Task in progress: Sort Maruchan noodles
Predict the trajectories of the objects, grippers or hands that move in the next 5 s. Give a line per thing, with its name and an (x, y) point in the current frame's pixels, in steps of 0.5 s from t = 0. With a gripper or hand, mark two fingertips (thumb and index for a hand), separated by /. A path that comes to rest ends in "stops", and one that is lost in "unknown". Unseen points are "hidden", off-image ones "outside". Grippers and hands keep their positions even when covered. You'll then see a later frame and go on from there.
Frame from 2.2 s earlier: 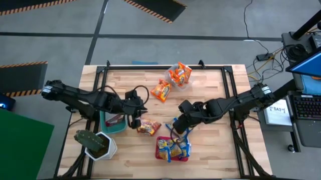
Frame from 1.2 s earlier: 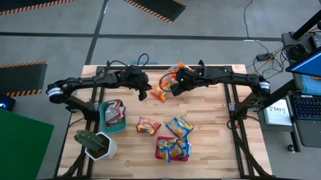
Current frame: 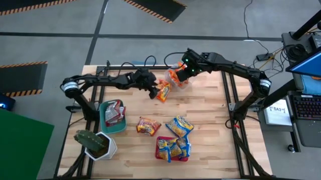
orange noodle packet: (161, 91) (162, 92) (164, 94) (165, 97) (164, 101) (164, 101) (164, 101) stops
robot's left gripper: (157, 85)/(160, 90) (160, 88)/(163, 92) (161, 92)/(162, 93) (165, 96)/(165, 96) (163, 95)/(163, 95) (158, 100)/(158, 100) (157, 102)/(157, 102) stops
robot's right gripper: (185, 73)/(186, 73) (186, 74)/(186, 74) (184, 77)/(184, 77) (179, 83)/(183, 83) (177, 93)/(183, 91) (172, 99)/(178, 98) (169, 98)/(175, 98) (169, 98)/(174, 98) (164, 100)/(168, 99) (164, 99)/(166, 99) (164, 99)/(165, 99)

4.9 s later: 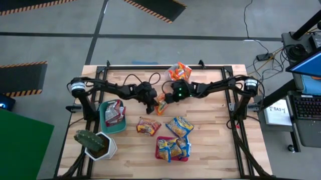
orange noodle packet: (162, 103) (166, 100) (174, 91) (182, 81) (185, 79) (184, 80) stops
human hand: outside outside outside outside (232, 178)/(234, 172) (218, 176)/(222, 167) (215, 175)/(219, 167) (220, 177)/(223, 168) (226, 177)/(230, 169) outside outside
robot's left gripper: (158, 105)/(158, 105) (156, 99)/(156, 99) (153, 87)/(153, 87) (150, 80)/(150, 80) (150, 80)/(150, 80) (149, 80)/(149, 80) (149, 78)/(149, 78) stops
robot's right gripper: (165, 100)/(165, 99) (167, 97)/(167, 97) (177, 90)/(177, 90) (189, 79)/(189, 79) (187, 74)/(187, 74) (183, 78)/(183, 78) (182, 78)/(182, 78) (183, 78)/(182, 77) (188, 71)/(186, 69) (192, 77)/(192, 77) (187, 82)/(187, 82)

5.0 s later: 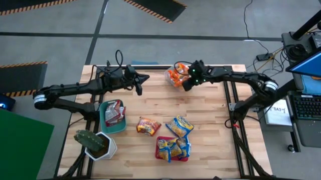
red and yellow noodle packet: (148, 127) (148, 127) (148, 127) (148, 127) (148, 127) (148, 127) (148, 127) (149, 127) (149, 127) (149, 127) (139, 123)
robot's left gripper: (149, 76)/(149, 76) (149, 76)/(149, 76) (149, 76)/(149, 76) (151, 84)/(151, 84) (144, 97)/(144, 97) (150, 113)/(150, 113) (147, 123)/(147, 124) (149, 127)/(148, 134) (151, 128)/(150, 134) (151, 130)/(151, 131) (141, 122)/(141, 122)
robot's right gripper: (187, 82)/(187, 82) (188, 81)/(188, 81) (186, 79)/(186, 79) (188, 72)/(188, 72) (186, 77)/(186, 77) (187, 87)/(188, 87) (190, 104)/(190, 104) (185, 120)/(185, 120) (183, 123)/(183, 123) (183, 123)/(183, 123) (183, 120)/(183, 120)

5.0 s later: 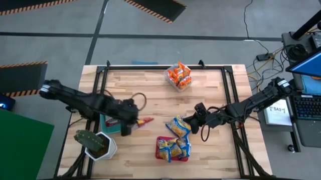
red and yellow noodle packet: (139, 123) (112, 118) (114, 123) (114, 125) stops
robot's left gripper: (141, 122)/(141, 122) (115, 115)/(115, 115) (116, 122)/(116, 122) (117, 124)/(117, 125) (119, 115)/(119, 121) (123, 117)/(123, 121) (118, 122)/(118, 123) (126, 118)/(126, 119) (144, 108)/(144, 109) stops
robot's right gripper: (183, 120)/(183, 120) (181, 113)/(181, 113) (180, 111)/(180, 111) (180, 111)/(180, 111) (180, 114)/(180, 114) (180, 115)/(180, 115) (180, 115)/(180, 115) (180, 118)/(180, 118) (183, 121)/(183, 121) (186, 123)/(188, 123) (188, 122)/(193, 121)

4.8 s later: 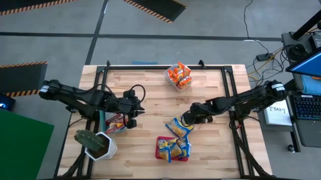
blue and yellow noodle packet: (180, 127) (180, 127) (180, 126) (179, 123) (179, 122) (181, 125) (183, 146) (181, 153) (180, 152) stops
robot's left gripper: (144, 110)/(145, 111) (145, 110)/(145, 111) (146, 110)/(147, 111) (147, 110)/(147, 111) (150, 117)/(150, 118) (154, 132)/(154, 134) (157, 140)/(157, 141) (169, 147)/(169, 148) (170, 147)/(170, 148) (167, 148)/(166, 149) (160, 146)/(160, 147)
robot's right gripper: (187, 124)/(192, 123) (184, 124)/(189, 124) (182, 124)/(187, 124) (182, 121)/(182, 121) (180, 112)/(180, 112) (183, 121)/(183, 121) (182, 146)/(182, 146) (180, 149)/(180, 149) (178, 147)/(178, 147) (176, 145)/(176, 145) (172, 146)/(174, 144)

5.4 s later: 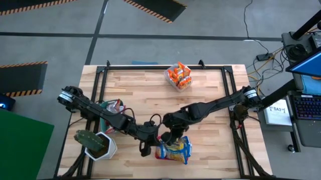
robot's left gripper: (160, 144)/(160, 145) (160, 143)/(160, 145) (159, 143)/(159, 145) (159, 144)/(159, 146) (159, 145)/(159, 146) (155, 149)/(155, 150) (155, 149)/(155, 150) stops
robot's right gripper: (167, 143)/(170, 141) (168, 141)/(170, 139) (182, 151)/(183, 148) (181, 151)/(184, 148) (179, 151)/(184, 147) (183, 155)/(188, 151) (179, 155)/(183, 151) (176, 152)/(180, 149) (178, 151)/(178, 151) (179, 150)/(179, 150) (181, 153)/(181, 153)

